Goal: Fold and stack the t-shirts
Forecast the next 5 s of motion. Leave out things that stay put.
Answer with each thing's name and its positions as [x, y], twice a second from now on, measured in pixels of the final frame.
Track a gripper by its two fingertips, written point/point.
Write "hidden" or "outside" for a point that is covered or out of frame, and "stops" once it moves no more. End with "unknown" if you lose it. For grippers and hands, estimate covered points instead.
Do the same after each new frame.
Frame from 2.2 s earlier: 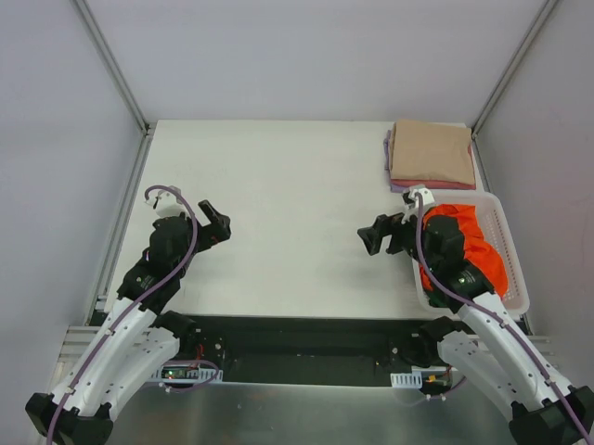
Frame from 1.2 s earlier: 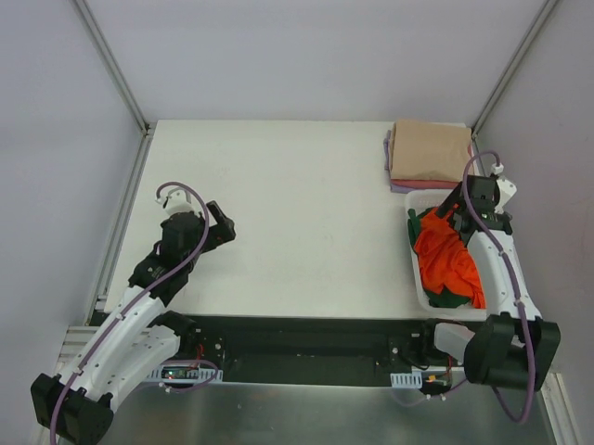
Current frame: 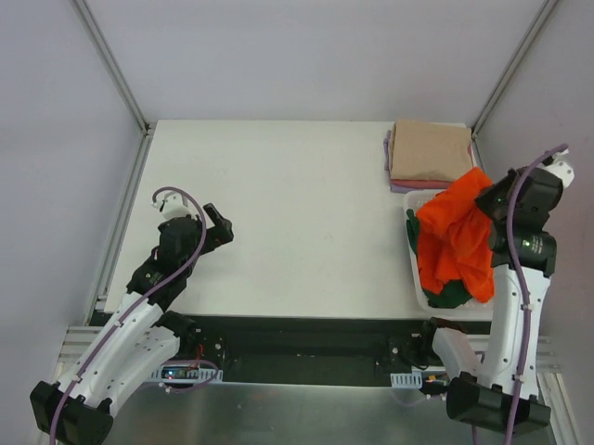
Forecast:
orange t-shirt: [457, 235] [396, 142] [312, 178] [298, 222] [299, 222] [298, 222] [298, 222] [297, 221] [296, 215] [290, 200] [282, 178]
robot's left gripper: [198, 233]/[228, 221] [199, 233]/[229, 221] [195, 249]/[223, 234] [196, 260]/[224, 241] [205, 252]/[226, 234] [222, 227]/[222, 227] [216, 229]/[217, 229] [216, 229]/[216, 229] [216, 228]/[216, 228] [195, 183]/[196, 182] [120, 157]/[120, 157]
robot's right gripper: [486, 190]/[486, 190] [409, 85]/[409, 85] [321, 135]/[322, 135] [346, 202]/[372, 198] [334, 222]/[359, 209] [319, 221]/[340, 202] [309, 216]/[317, 198] [313, 203]/[316, 198] [319, 192]/[319, 191] [341, 158]/[341, 158] [391, 170]/[391, 170]

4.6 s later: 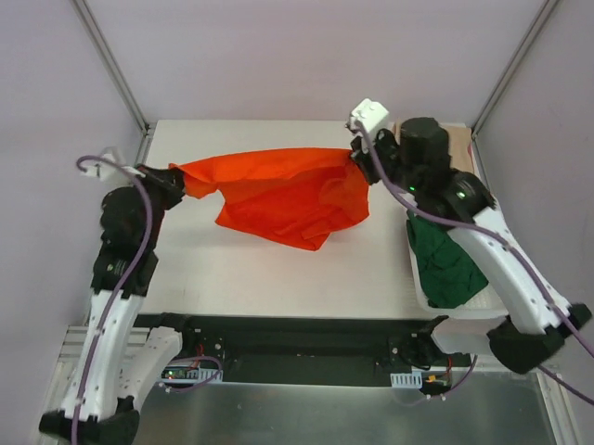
orange t-shirt: [285, 191] [281, 173] [278, 156] [278, 155] [289, 203] [296, 235] [296, 235] [286, 227] [286, 223] [288, 222] [288, 214]
robot's left gripper: [179, 167]/[180, 167] [111, 150]/[111, 150] [178, 70]/[179, 70] [154, 68]/[155, 67] [162, 258]/[184, 233] [187, 214]/[213, 194] [241, 189]/[267, 179] [220, 234]/[246, 218] [251, 228]/[279, 216] [217, 220]/[244, 204] [222, 227]/[248, 213]
robot's right gripper: [350, 154]/[350, 154] [394, 173]/[394, 173] [353, 100]/[353, 100] [348, 114]/[348, 113] [324, 267]/[333, 244] [320, 240]/[345, 229] [329, 241]/[357, 241] [305, 200]/[331, 199] [297, 161]/[322, 155] [320, 223]/[348, 217] [323, 233]/[350, 231]

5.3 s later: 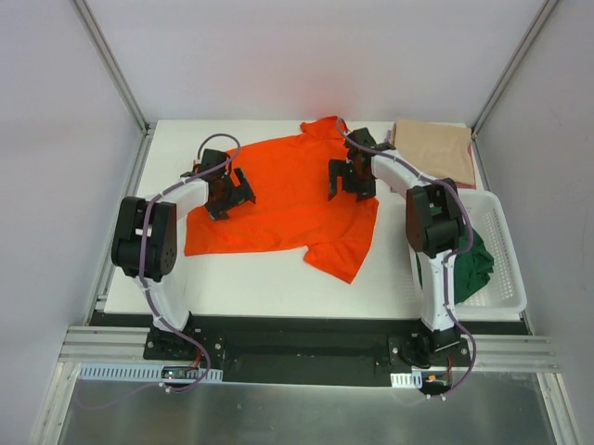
orange t-shirt: [291, 197] [294, 195] [294, 195] [294, 195] [294, 195] [294, 195] [294, 195] [293, 199] [289, 220] [289, 218] [290, 212]
robot's left gripper: [229, 215]/[254, 200] [200, 234]/[226, 215] [182, 271]/[197, 252] [194, 259]/[200, 251] [196, 253]/[199, 250] [196, 250]/[197, 249] [196, 249]/[196, 248] [195, 251]/[196, 250] [182, 265]/[183, 264] [182, 263]/[182, 262] [185, 242]/[185, 241]
robot's right gripper: [331, 199]/[357, 200] [339, 214]/[366, 208] [343, 236]/[370, 231] [344, 236]/[371, 231] [345, 238]/[373, 231] [334, 267]/[357, 252] [344, 277]/[361, 268] [356, 275]/[356, 274] [353, 305]/[353, 305] [356, 272]/[356, 272] [355, 227]/[355, 227]

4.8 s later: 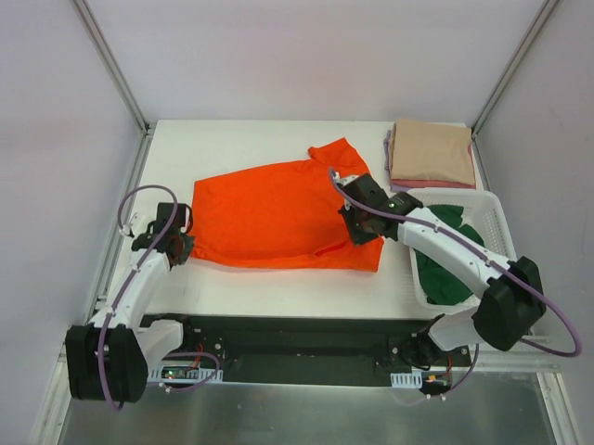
orange t-shirt: [290, 213] [290, 209] [290, 207] [290, 206] [290, 206] [288, 206] [286, 205] [283, 204] [282, 203] [282, 193] [274, 181]
robot's left gripper: [185, 250]/[185, 249] [187, 225]/[188, 224] [187, 224]/[189, 220] [171, 246]/[190, 219] [182, 255]/[196, 237] [186, 242]/[186, 241] [182, 242]/[183, 241] [181, 242]/[181, 241] [181, 242]/[182, 241] [166, 202]/[166, 202] [117, 141]/[118, 140]
robot's right gripper: [355, 239]/[355, 239] [352, 209]/[352, 209] [350, 193]/[352, 192] [350, 214]/[379, 207] [350, 243]/[380, 243] [351, 245]/[380, 250] [358, 252]/[381, 256] [358, 246]/[379, 249] [367, 244]/[369, 245] [373, 205]/[373, 205] [430, 144]/[430, 144]

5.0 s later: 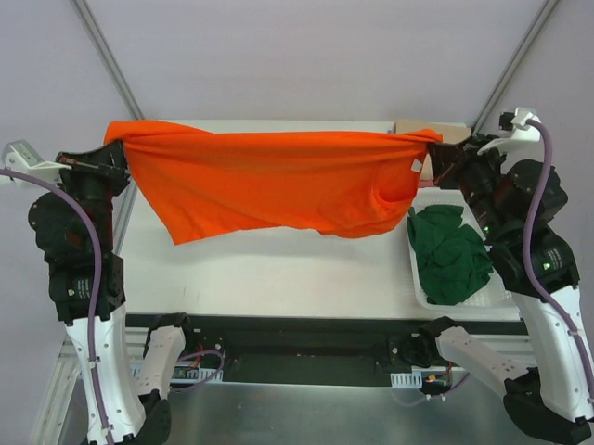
orange t-shirt: [274, 180] [273, 163] [260, 138] [280, 195] [285, 221] [289, 229] stops
robot's left gripper: [116, 139]/[117, 138] [139, 100]/[140, 99] [146, 139]/[146, 139] [182, 251]/[183, 251] [170, 268]/[173, 263] [159, 253]/[176, 223] [182, 168]/[202, 152] [204, 182]/[213, 174] [211, 174]/[211, 174] [208, 183]/[214, 178] [214, 175]/[215, 174]
robot's right gripper: [431, 142]/[431, 142] [398, 102]/[398, 102] [386, 139]/[386, 139] [369, 244]/[369, 244] [378, 273]/[380, 273] [359, 261]/[387, 261] [336, 166]/[364, 167] [332, 151]/[356, 154] [334, 153]/[349, 157] [347, 161]/[347, 161] [347, 162]/[347, 162]

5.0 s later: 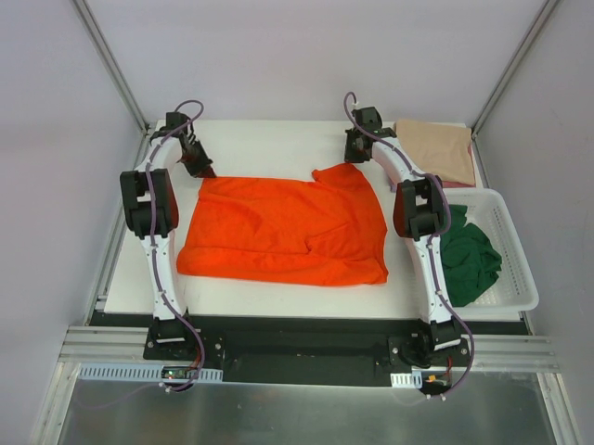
orange t-shirt: [289, 229] [287, 229] [284, 228] [284, 227] [282, 224] [281, 224] [280, 229] [278, 236] [276, 243] [272, 247] [271, 249]
robot's left gripper: [215, 175]/[215, 175] [204, 176]/[214, 170] [194, 176]/[206, 172] [203, 178]/[204, 177] [202, 167]/[203, 167] [206, 165]/[206, 164] [205, 187]/[206, 187] [192, 198]/[193, 198] [187, 212]/[187, 212] [167, 229]/[192, 216] [196, 214]/[222, 199]
robot's right gripper: [347, 162]/[347, 162] [347, 162]/[347, 162] [346, 162]/[346, 162] [346, 162]/[346, 162] [348, 159]/[348, 159] [346, 155]/[346, 155] [344, 184]/[344, 184] [360, 206]/[360, 206] [361, 235]/[361, 235] [347, 272]/[363, 266] [326, 266]/[349, 262]

